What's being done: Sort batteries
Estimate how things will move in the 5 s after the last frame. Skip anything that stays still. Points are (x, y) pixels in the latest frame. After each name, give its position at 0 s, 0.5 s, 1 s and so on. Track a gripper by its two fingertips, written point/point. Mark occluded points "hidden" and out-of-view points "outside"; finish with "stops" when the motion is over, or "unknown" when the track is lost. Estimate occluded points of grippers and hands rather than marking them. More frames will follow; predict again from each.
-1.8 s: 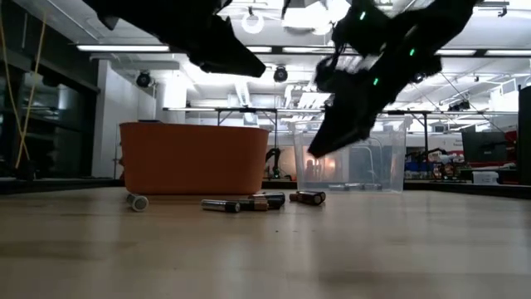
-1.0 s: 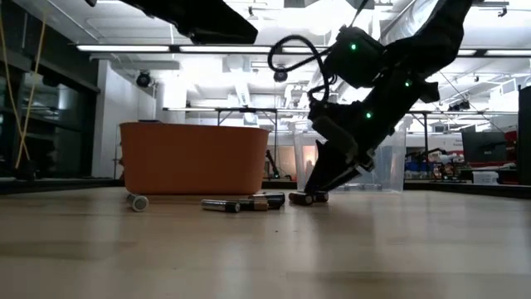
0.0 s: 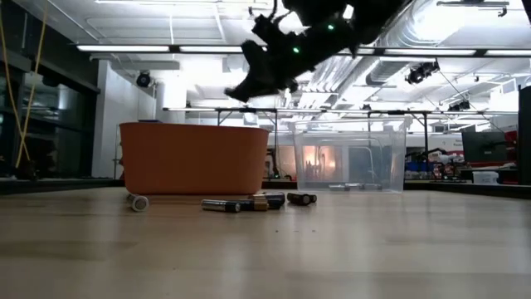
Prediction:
orange plastic bin: (194, 159) (194, 159) (211, 153) stops
small dark battery: (308, 198) (308, 198) (308, 198) (308, 198) (308, 198) (308, 198) (304, 198) (286, 197) (283, 197) (280, 197) (277, 197)
robot's left gripper: outside outside outside outside (205, 1)/outside stops
robot's right gripper: (235, 98)/(237, 98) (232, 116)/(240, 121) (279, 154)/(283, 153) (250, 127)/(257, 126) (268, 104)/(272, 103) (303, 174)/(311, 173) (301, 195)/(311, 194) (298, 173)/(298, 173) (296, 180)/(297, 178) (301, 194)/(298, 189) (302, 207)/(301, 206)

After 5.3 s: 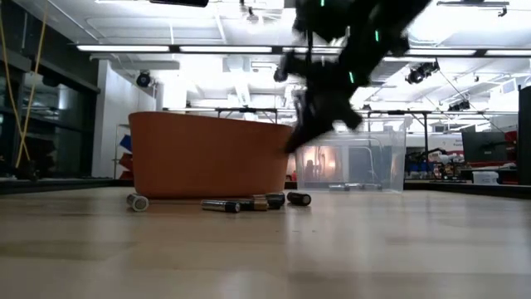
robot's left gripper: (205, 2)/(207, 2) (205, 4)/(206, 3) (201, 15)/(202, 16) (205, 28)/(207, 28) (207, 24)/(207, 20) (208, 18)/(208, 13) (208, 19)/(207, 14) (212, 26)/(213, 23) (217, 22)/(218, 19) stops
robot's right gripper: (287, 158)/(286, 158) (243, 108)/(245, 107) (242, 104)/(246, 104) (256, 57)/(259, 60) (291, 116)/(296, 117) (293, 123)/(300, 125) (295, 167)/(301, 168) (295, 169)/(300, 171) (301, 178)/(306, 181) (291, 176)/(298, 175) (290, 174)/(300, 176)

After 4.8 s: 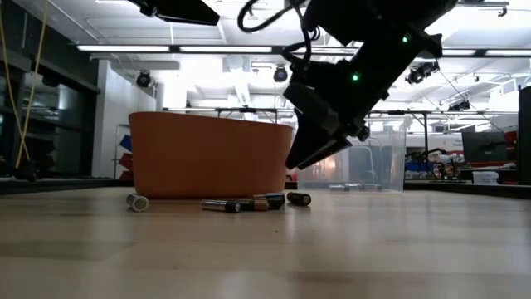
black and copper battery: (299, 199) (301, 199) (306, 190) (270, 112) (256, 109) hidden hidden hidden hidden hidden hidden
black battery: (269, 199) (269, 199) (269, 199) (269, 199) (269, 199) (269, 199) (269, 199) (269, 199) (267, 190) (258, 145) (249, 99)
black and copper battery: (267, 202) (267, 202) (267, 202) (267, 202) (267, 202) (267, 202) (267, 202) (267, 202) (269, 202) (276, 202) (283, 203)
silver and black battery: (221, 206) (221, 206) (221, 206) (221, 206) (221, 206) (221, 206) (221, 206) (221, 206) (219, 206) (211, 207) (203, 208)
robot's right gripper: (288, 167)/(298, 167) (287, 203)/(298, 203) (298, 193)/(300, 192) (263, 109)/(265, 108) (244, 106)/(247, 106) (243, 107)/(250, 106) (266, 88)/(266, 92) (286, 182)/(277, 175) (285, 190)/(270, 183) (291, 198)/(289, 197) (253, 105)/(253, 103)

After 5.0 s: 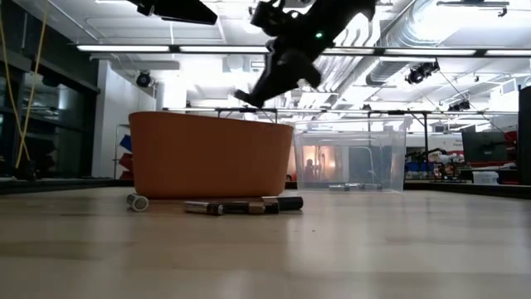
black and copper battery: (283, 203) (283, 203) (283, 203) (282, 199) (266, 162) (238, 101) hidden hidden hidden hidden hidden
slim black and copper battery: (257, 208) (257, 208) (257, 208) (257, 208) (257, 207) (259, 206) (261, 205) (261, 192) (254, 137) (246, 82) hidden
robot's right gripper: (253, 105)/(253, 103) (260, 116)/(261, 110) (293, 148)/(278, 150) (296, 216)/(280, 211) (259, 139)/(258, 137) (241, 110)/(243, 108) (253, 86)/(249, 94) (254, 177)/(252, 173) (266, 208)/(265, 206) (243, 85)/(244, 84) (243, 94)/(249, 95)

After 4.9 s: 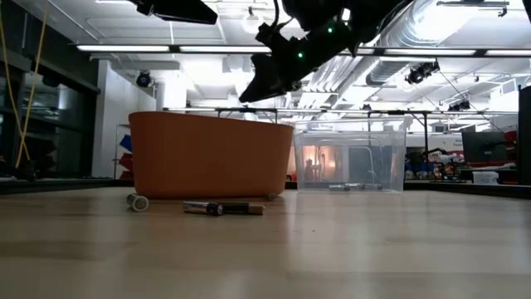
grey battery: (137, 202) (137, 202) (137, 202) (137, 202) (216, 130) hidden (311, 125) (333, 186) (337, 187) (340, 188) (341, 189)
robot's left gripper: (215, 20)/(216, 18) (167, 96)/(151, 88) (138, 185)/(112, 189) (147, 205)/(120, 212) (224, 132)/(221, 133) (309, 77)/(310, 79) (318, 115)/(319, 116) (316, 98)/(319, 102) (271, 61)/(269, 54) (208, 140)/(187, 136) (203, 214)/(181, 223)
robot's right gripper: (241, 100)/(247, 101) (267, 42)/(271, 47) (279, 29)/(280, 36) (282, 34)/(283, 41) (288, 4)/(288, 13) outside outside outside outside outside outside

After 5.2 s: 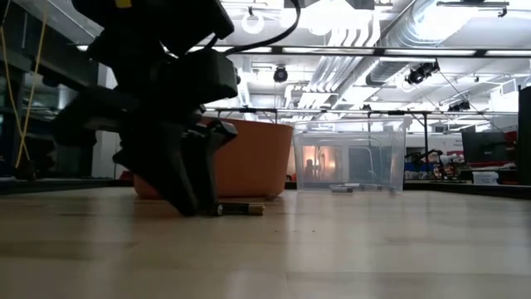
slim black and copper battery: (241, 208) (241, 208) (241, 208) (241, 208) (241, 208) (241, 208) (241, 208) (241, 189) (241, 159) hidden hidden
silver and black battery: (203, 208) (222, 112) (272, 96) (297, 128) (322, 160) (342, 186) stops
robot's left gripper: (209, 213)/(190, 218) (225, 118)/(223, 118) (276, 92)/(277, 93) (317, 100)/(318, 101) (288, 105)/(288, 100) (256, 131)/(235, 127) (252, 155)/(234, 153) (251, 222)/(238, 227) (242, 100)/(241, 101) (208, 123)/(208, 127) (259, 111)/(250, 118)

